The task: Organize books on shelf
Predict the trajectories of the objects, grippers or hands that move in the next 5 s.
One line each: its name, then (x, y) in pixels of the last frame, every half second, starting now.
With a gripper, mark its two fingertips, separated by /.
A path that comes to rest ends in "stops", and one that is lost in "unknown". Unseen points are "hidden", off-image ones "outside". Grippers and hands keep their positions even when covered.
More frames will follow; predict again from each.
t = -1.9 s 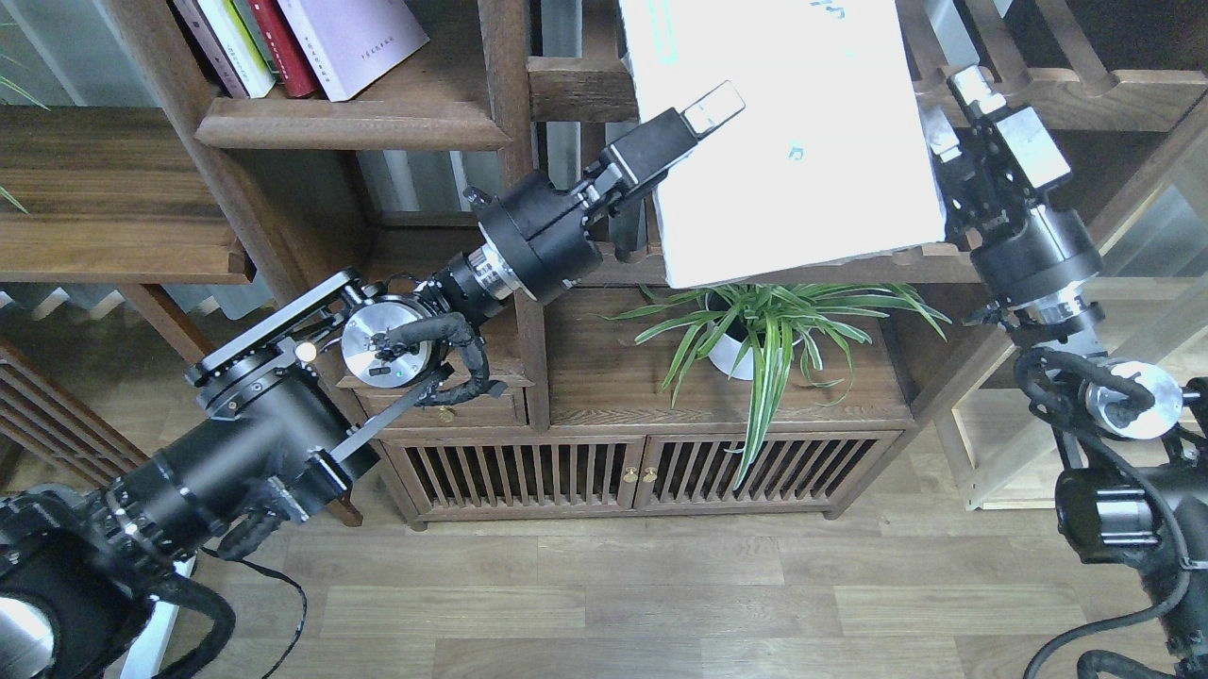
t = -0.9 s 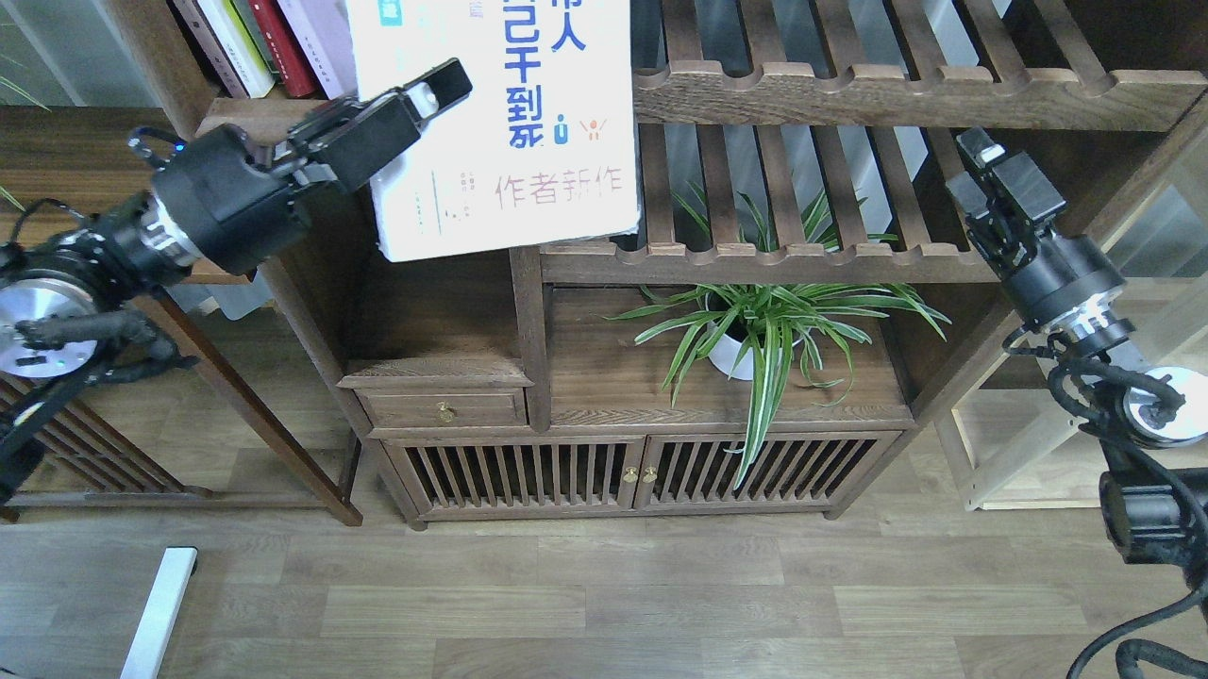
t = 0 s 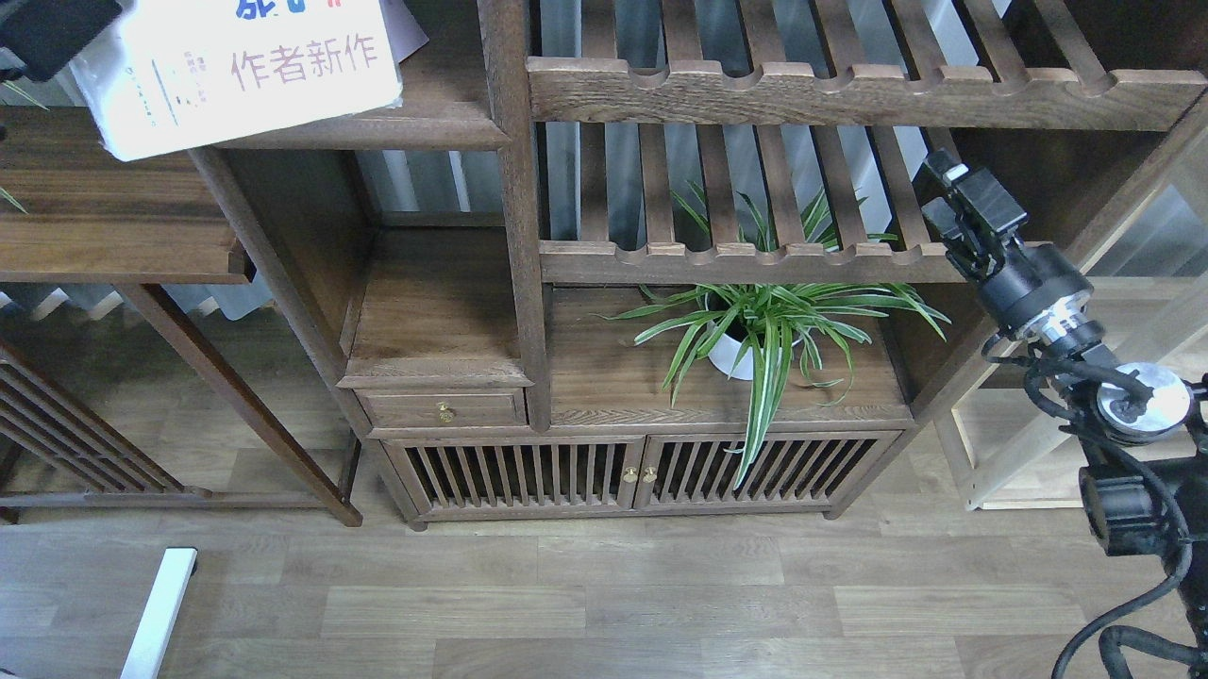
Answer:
white book with Chinese lettering: (242, 60) (208, 62) (253, 45) (268, 42) (283, 39) (281, 35) (299, 23) (320, 11) (337, 6) (339, 5) (348, 7)
robot's right gripper: (969, 164)/(892, 209) (969, 160)/(892, 205) (963, 138)/(886, 186) (961, 129)/(884, 178) (951, 128)/(874, 178) (939, 132)/(863, 182) (921, 134)/(848, 184) (920, 125)/(846, 176) (925, 120)/(849, 171) (905, 113)/(829, 165) (912, 115)/(835, 167)

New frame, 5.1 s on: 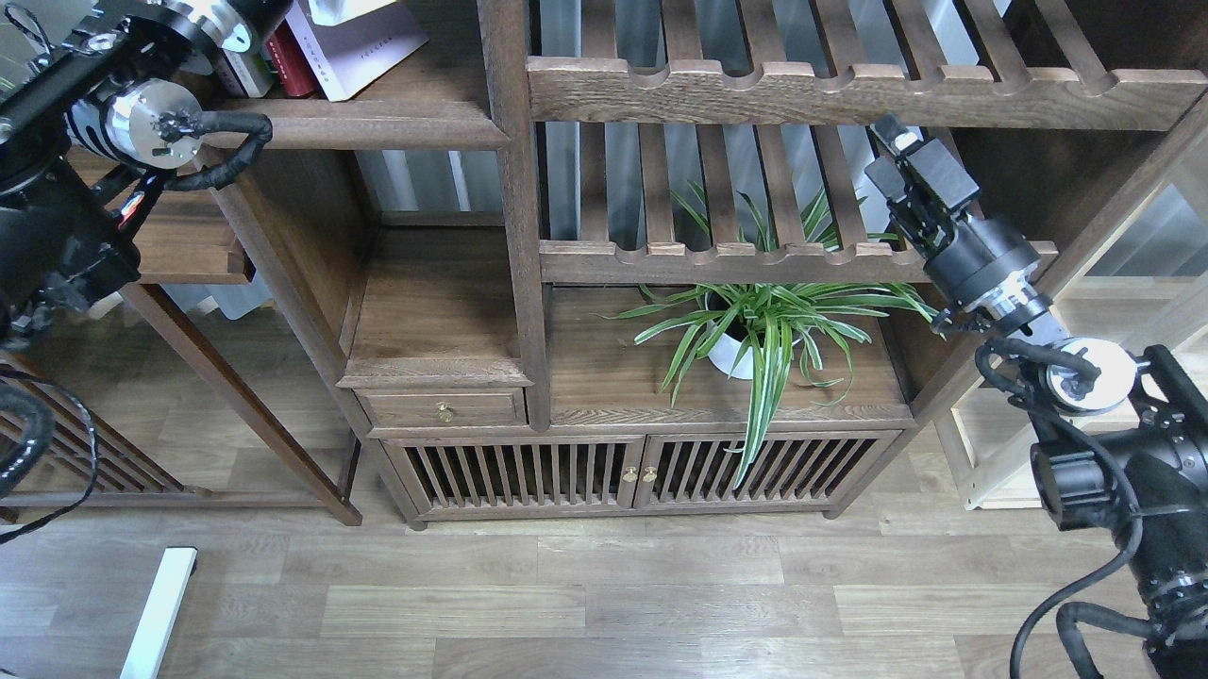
white book with Chinese lettering: (351, 8) (355, 13) (379, 24) (381, 33) (393, 37) (388, 31) (377, 30) (376, 34) (382, 37) (381, 38) (372, 40)
robot's right gripper: (912, 120)/(836, 171) (910, 153)/(835, 202) (911, 164)/(838, 212) (909, 165)/(836, 213) (911, 165)/(838, 213) (907, 167)/(834, 215) (908, 165)/(835, 212) (904, 162)/(831, 211) stops

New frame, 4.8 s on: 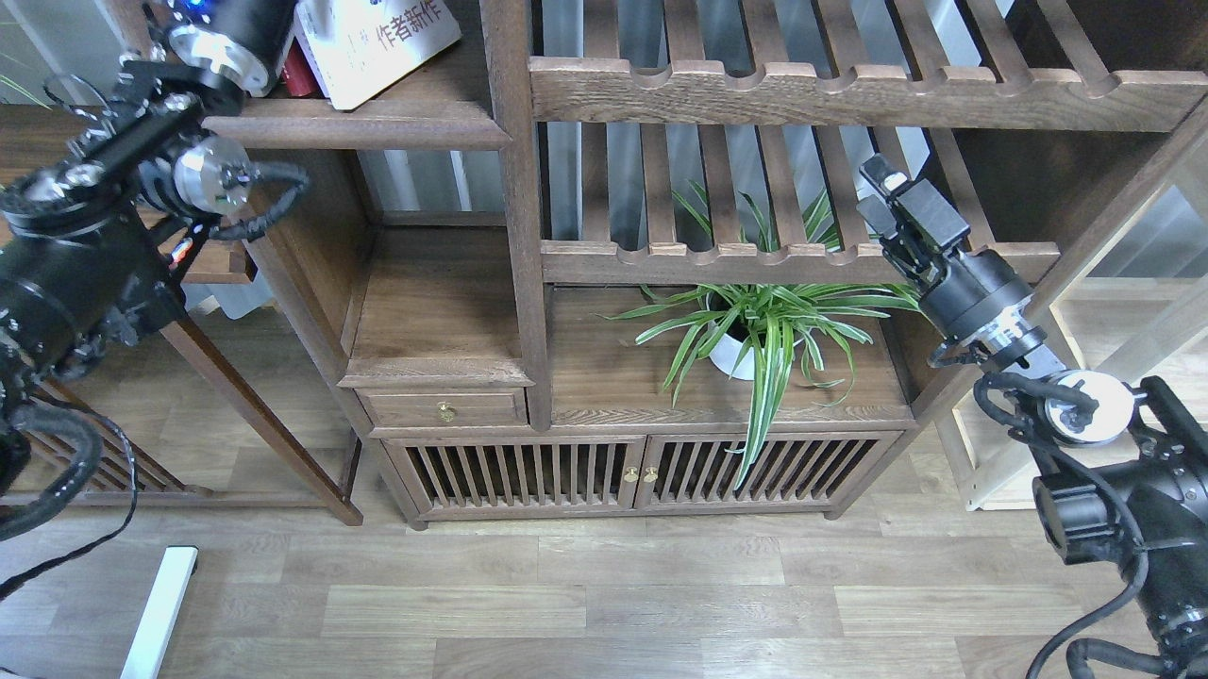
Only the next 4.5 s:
robot's left gripper: outside outside outside outside outside outside outside (669, 25)/(721, 110) (689, 120)/(738, 214) unknown
robot's right gripper: (900, 160)/(828, 210) (901, 158)/(829, 209) (904, 156)/(832, 208) (912, 151)/(840, 204) (923, 149)/(850, 203) (932, 143)/(854, 198) (940, 103)/(858, 165) (879, 80)/(800, 155) (878, 68)/(799, 143) unknown

